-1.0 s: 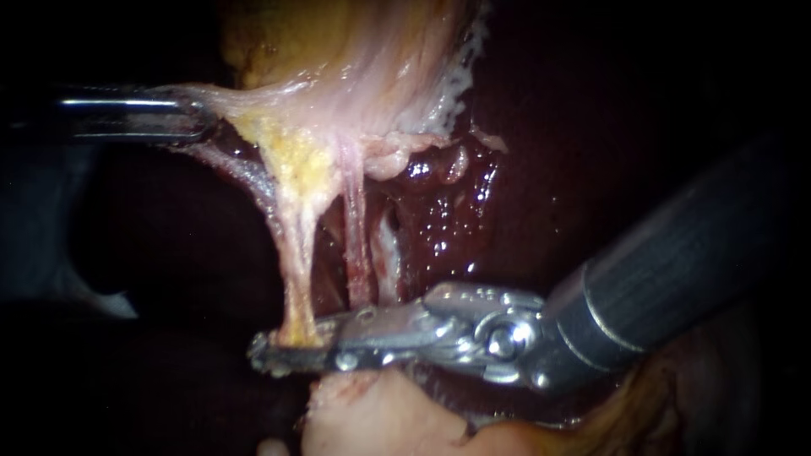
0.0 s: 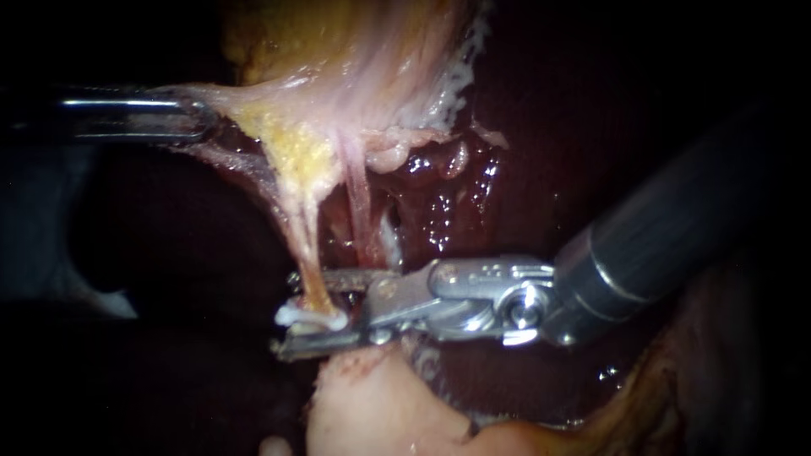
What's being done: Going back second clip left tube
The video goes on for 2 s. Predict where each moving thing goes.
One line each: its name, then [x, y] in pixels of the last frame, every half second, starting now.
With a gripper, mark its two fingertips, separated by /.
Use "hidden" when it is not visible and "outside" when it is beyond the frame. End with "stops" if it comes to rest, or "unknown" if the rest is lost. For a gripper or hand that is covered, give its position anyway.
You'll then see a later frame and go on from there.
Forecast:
white surgical clip: [312, 317] [312, 316] [314, 315] [324, 313] [332, 312]
pale yellowish surgical clip: [313, 333] [317, 333] [320, 332] [329, 331] [336, 331]
gallbladder with two tubes: [340, 101] [340, 101] [342, 102] [356, 104] [366, 105]
left gripper: [217, 115]/[214, 129] [218, 116]/[215, 130] [222, 119]/[219, 133] [253, 132]/[249, 146] [275, 142]/[271, 156]
right gripper: [290, 280]/[275, 350] [398, 249]/[392, 331] [478, 216]/[475, 300] [494, 209]/[492, 293] [495, 209]/[493, 293]

